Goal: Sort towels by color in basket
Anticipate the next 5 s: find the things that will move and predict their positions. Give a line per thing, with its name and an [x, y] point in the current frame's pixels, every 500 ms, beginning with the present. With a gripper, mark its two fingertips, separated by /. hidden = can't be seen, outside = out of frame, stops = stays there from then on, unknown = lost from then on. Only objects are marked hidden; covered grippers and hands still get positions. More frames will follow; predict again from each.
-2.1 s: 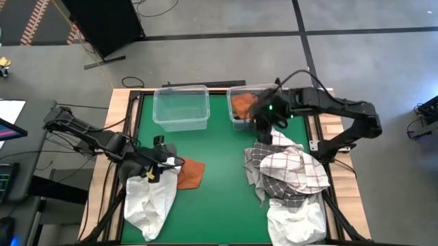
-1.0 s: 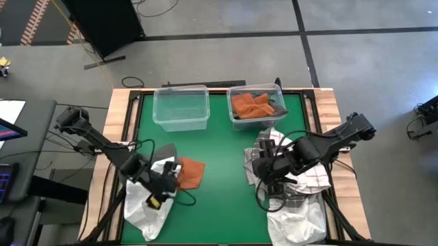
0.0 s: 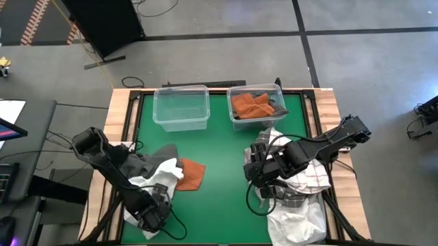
white towel: [151, 195] [164, 191] [185, 155] [188, 111] [186, 111] [184, 111] stops
robot's left gripper: [163, 205]/[161, 210] [176, 190]/[176, 190] [181, 136]/[181, 136] [180, 93]/[180, 93] [182, 68]/[182, 68] [185, 83]/[185, 83] [183, 102]/[183, 102] [180, 104]/[182, 109] [181, 110]/[183, 116] [179, 109]/[179, 117] [177, 138]/[177, 145]
robot's right gripper: [252, 180]/[250, 168] [254, 183]/[251, 171] [255, 187]/[252, 174] [255, 185]/[252, 173] [254, 185]/[251, 172] [254, 185]/[251, 172] [251, 179]/[249, 166] [247, 162]/[247, 150] [247, 161]/[247, 149] [246, 155]/[246, 143] [247, 133]/[248, 122]

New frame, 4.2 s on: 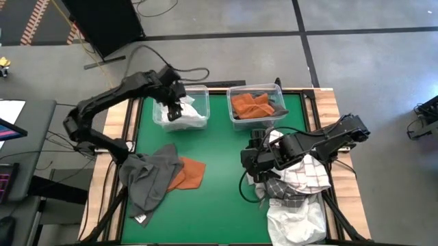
robot's left gripper: [181, 102]/[182, 109] [174, 121]/[174, 129] [180, 144]/[180, 151] [178, 150]/[179, 157] [178, 154]/[180, 161] [176, 159]/[177, 165] [178, 158]/[180, 165] [183, 157]/[184, 164] stops
robot's right gripper: [247, 161]/[247, 149] [246, 146]/[247, 134] [246, 130]/[248, 118] [244, 111]/[249, 102] [253, 105]/[260, 96] [254, 104]/[261, 96] [254, 105]/[261, 97] [254, 101]/[260, 93] [270, 100]/[277, 92] [257, 124]/[262, 116] [260, 162]/[261, 151]

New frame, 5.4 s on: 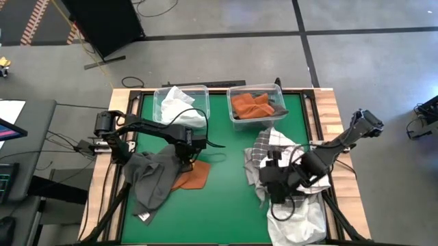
dark gray towel: [152, 179] [156, 177] [160, 176] [162, 175] [163, 175] [183, 177] [197, 165] [200, 169] [203, 171] [202, 173] [196, 172]
orange towel: [188, 174] [190, 171] [192, 168] [192, 167] [192, 167] [209, 174] [220, 175] [222, 179] [223, 180] [221, 183] [218, 186]
robot's left gripper: [185, 157]/[186, 164] [188, 147]/[189, 154] [164, 150]/[165, 157] [158, 162]/[157, 176] [163, 166]/[162, 179] [175, 174]/[175, 175] [191, 155]/[191, 155] [191, 160]/[191, 161] [194, 162]/[194, 163] [199, 163]/[199, 164] [194, 151]/[194, 152]
robot's right gripper: [261, 185]/[260, 173] [262, 189]/[262, 177] [260, 189]/[260, 177] [254, 187]/[254, 175] [253, 189]/[253, 177] [254, 190]/[253, 178] [256, 193]/[255, 180] [255, 192]/[255, 180] [242, 187]/[243, 175] [220, 184]/[220, 170] [203, 183]/[204, 173]

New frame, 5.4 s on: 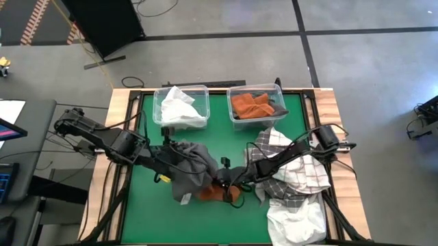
dark gray towel: [192, 171] [200, 184] [197, 187] [196, 184] [196, 181] [196, 179] [195, 180] [193, 182] [192, 184] stops
orange towel: [216, 189] [227, 190] [227, 191] [227, 189] [225, 189] [223, 189] [220, 190] [217, 190] stops
robot's left gripper: [187, 149]/[187, 153] [191, 158]/[190, 170] [199, 175]/[195, 190] [197, 171]/[196, 178] [191, 167]/[190, 167] [178, 163]/[178, 163] [178, 168]/[178, 169] [176, 173]/[176, 173] [175, 180]/[175, 180] [181, 184]/[181, 184] [185, 187]/[184, 187]
robot's right gripper: [209, 183]/[209, 183] [224, 187]/[224, 186] [226, 187]/[226, 186] [226, 187]/[226, 186] [231, 186]/[231, 185] [236, 189]/[236, 188] [236, 198]/[234, 191] [244, 204]/[240, 190] [248, 205]/[246, 191] [240, 209]/[239, 196] [224, 195]/[224, 182]

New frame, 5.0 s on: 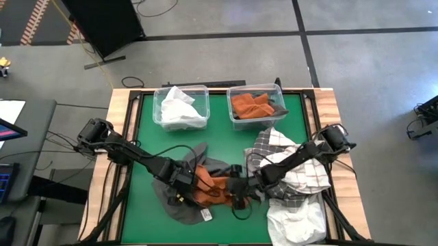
orange towel: [216, 189] [214, 185] [212, 181] [209, 177] [209, 174] [214, 172] [218, 171] [232, 149] [248, 121] [259, 100] [256, 106]
robot's left gripper: [185, 187]/[184, 187] [189, 186]/[189, 187] [194, 186]/[194, 186] [196, 184]/[196, 184] [195, 180]/[194, 184] [185, 173]/[183, 184] [177, 167]/[177, 177] [183, 176]/[182, 186] stops
robot's right gripper: [224, 195]/[224, 182] [213, 190]/[212, 176] [201, 188]/[201, 175] [195, 178]/[196, 173] [202, 180]/[202, 179] [205, 182]/[205, 182] [212, 178]/[212, 177] [226, 172]/[226, 171] [248, 119]/[249, 119] [264, 98]/[264, 97] [254, 101]/[254, 101]

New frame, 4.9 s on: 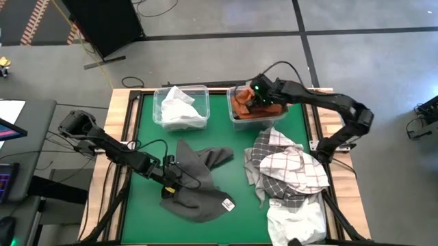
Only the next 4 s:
dark gray towel: [197, 184] [197, 184] [197, 184] [198, 184] [198, 185] [199, 186] [201, 186] [204, 185] [209, 178]
robot's left gripper: [181, 176]/[181, 185] [181, 176]/[180, 185] [181, 176]/[181, 185] [184, 176]/[183, 186] [191, 177]/[188, 189] [195, 171]/[192, 190] [198, 172]/[197, 190] [200, 179]/[199, 186] [205, 176]/[205, 177]
robot's right gripper: [257, 98]/[257, 98] [252, 110]/[252, 110] [250, 114]/[251, 114] [247, 110]/[255, 104] [249, 110]/[258, 101] [247, 116]/[254, 106] [245, 123]/[252, 112] [245, 127]/[251, 116] [247, 140]/[252, 127]

